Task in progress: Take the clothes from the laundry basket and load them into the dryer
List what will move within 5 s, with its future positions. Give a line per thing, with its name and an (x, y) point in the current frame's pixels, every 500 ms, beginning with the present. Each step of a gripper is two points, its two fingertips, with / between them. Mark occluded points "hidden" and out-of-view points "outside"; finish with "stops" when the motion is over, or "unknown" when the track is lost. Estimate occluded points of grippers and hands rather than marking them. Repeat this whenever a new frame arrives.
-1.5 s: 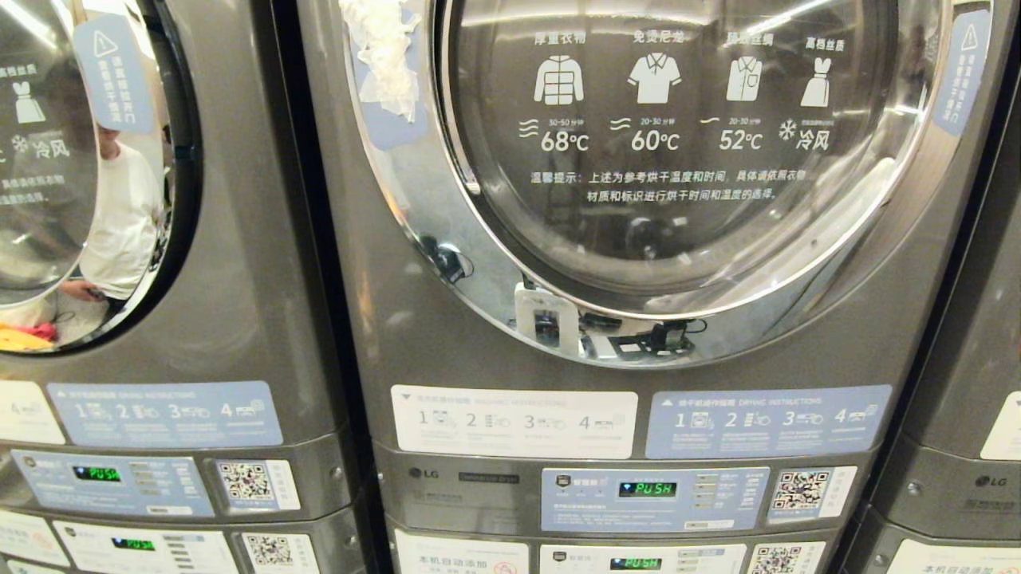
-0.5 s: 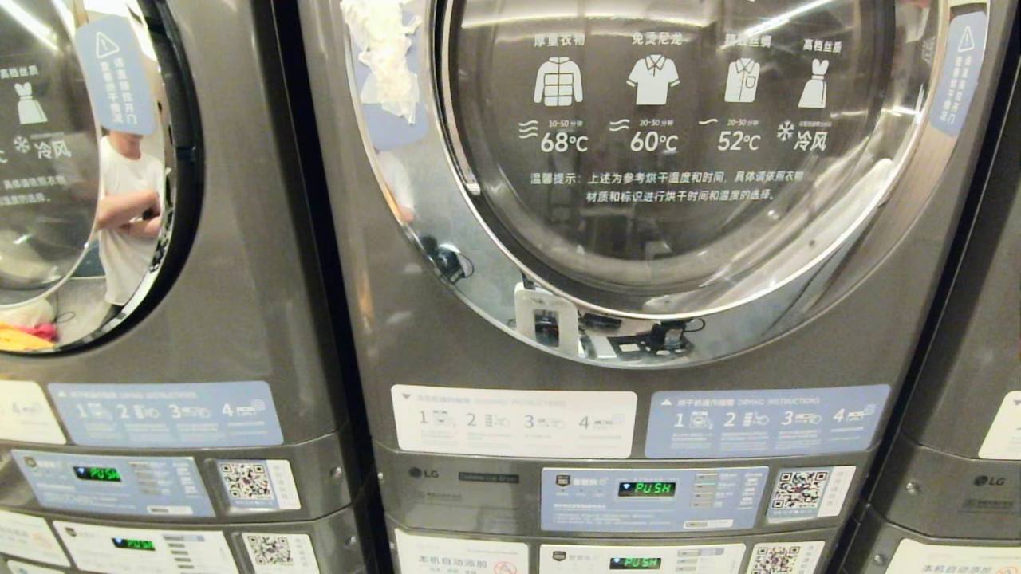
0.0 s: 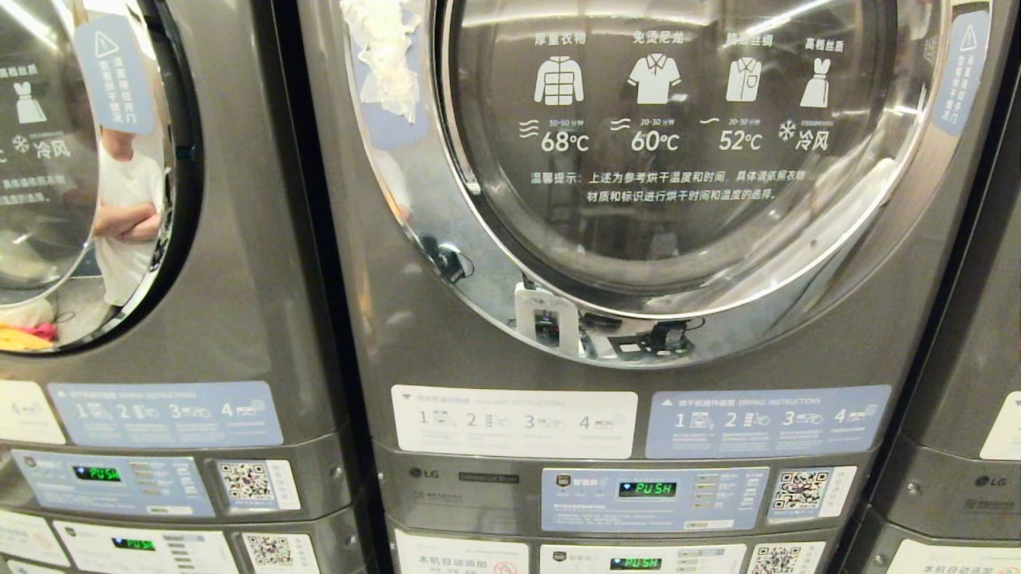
right gripper: outside outside (806, 91)/(767, 67) (602, 91)/(599, 73) (443, 90)/(446, 84) (377, 94)/(380, 88) (363, 126)/(367, 120) (353, 154)/(358, 148) (348, 169)/(352, 163) (342, 187)/(374, 169) (338, 210)/(425, 164)

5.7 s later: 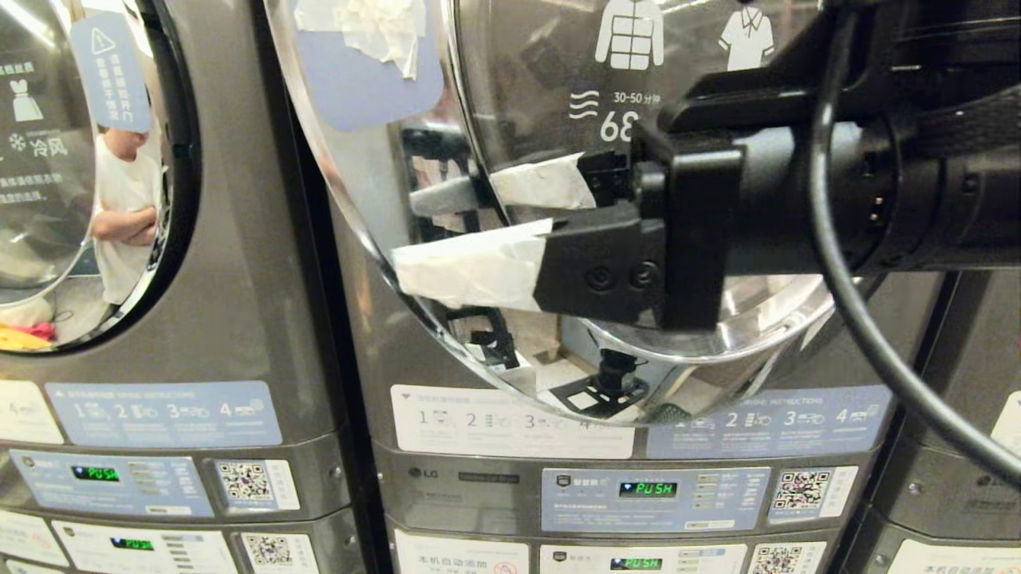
right gripper: (396, 271)/(491, 187) (537, 283)/(559, 176) (909, 172)/(779, 139) outside outside outside outside outside outside outside outside

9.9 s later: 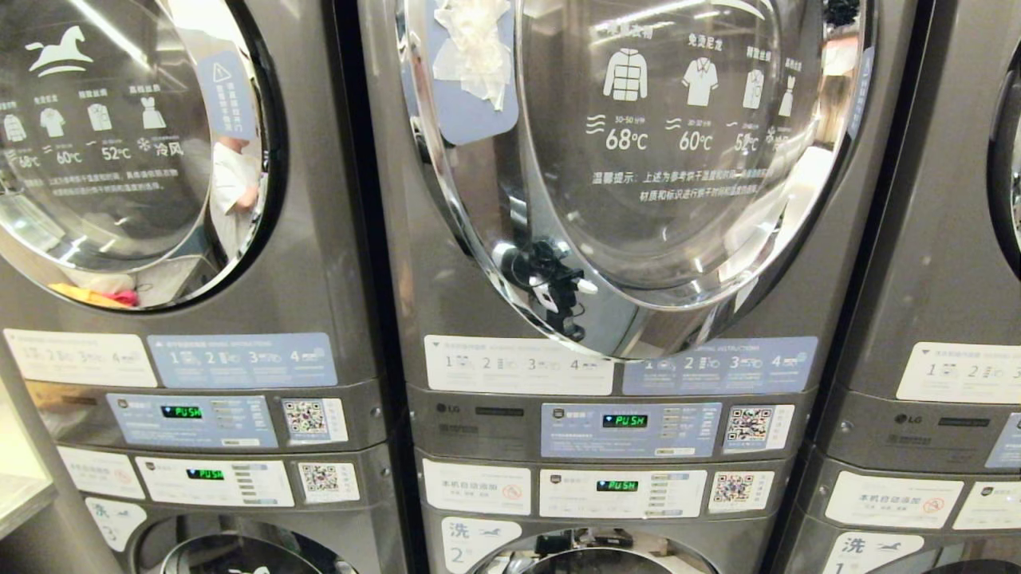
round chrome and glass dryer door: (638, 99) (638, 99) (638, 99) (638, 99) (641, 99) (663, 99) (694, 99) (797, 108) (920, 121) (966, 126) (997, 128)
left gripper: outside outside (77, 348)/(85, 359) (252, 211)/(258, 220) (414, 184)/(419, 190) (445, 176)/(449, 183) (516, 177)/(522, 185) (664, 166)/(671, 176) (832, 159)/(841, 170) (964, 163)/(975, 174) outside

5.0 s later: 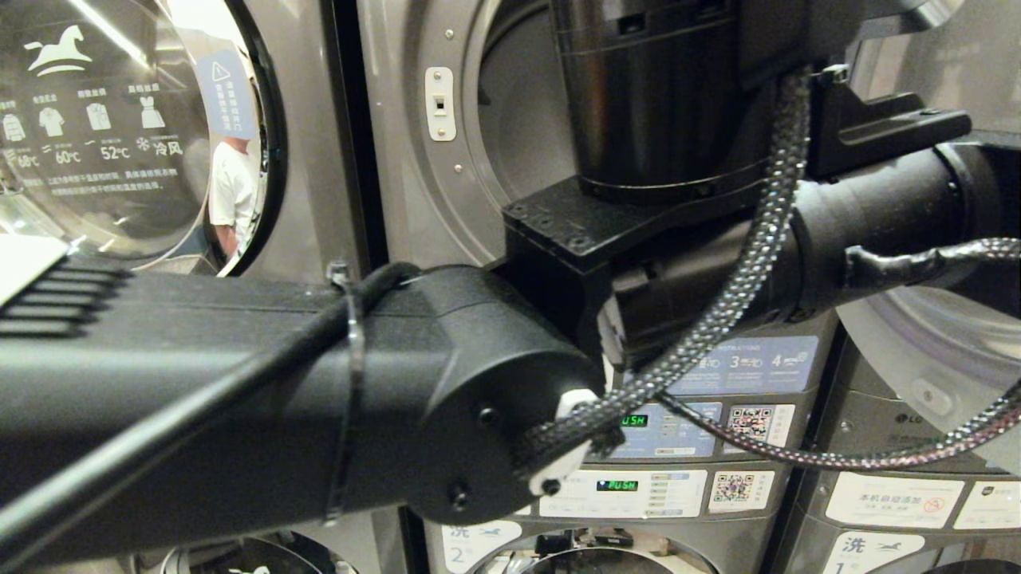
left gripper: outside (1010, 172)/(1019, 180) (672, 265)/(680, 273) (420, 411)/(428, 419) (329, 450)/(337, 458) (35, 545)/(43, 555) outside outside outside outside outside

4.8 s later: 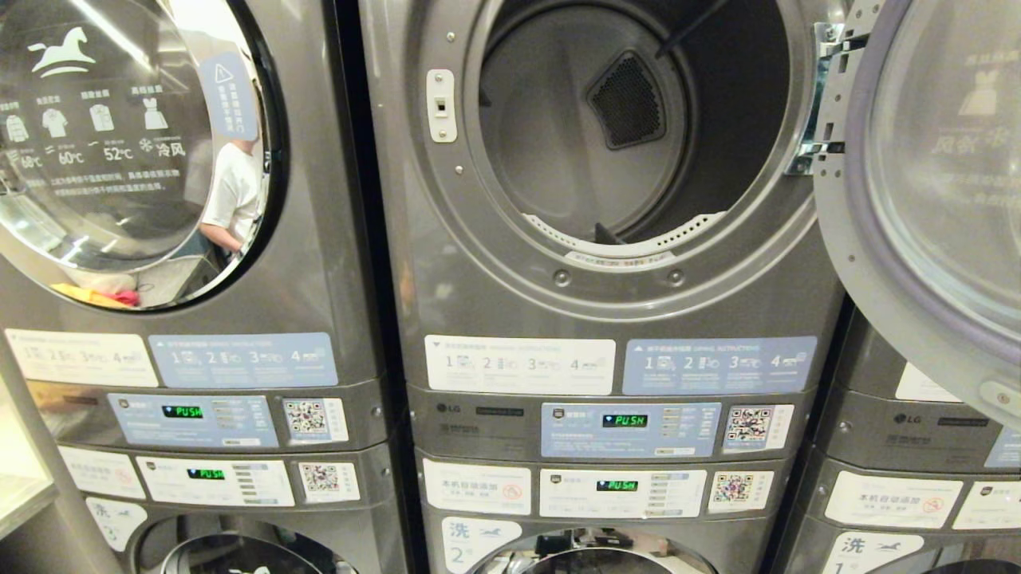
round chrome and glass dryer door: (986, 121) (986, 121) (986, 121) (986, 121) (986, 121) (986, 121) (988, 122) (993, 120) (998, 116) (1004, 112) (1005, 112)

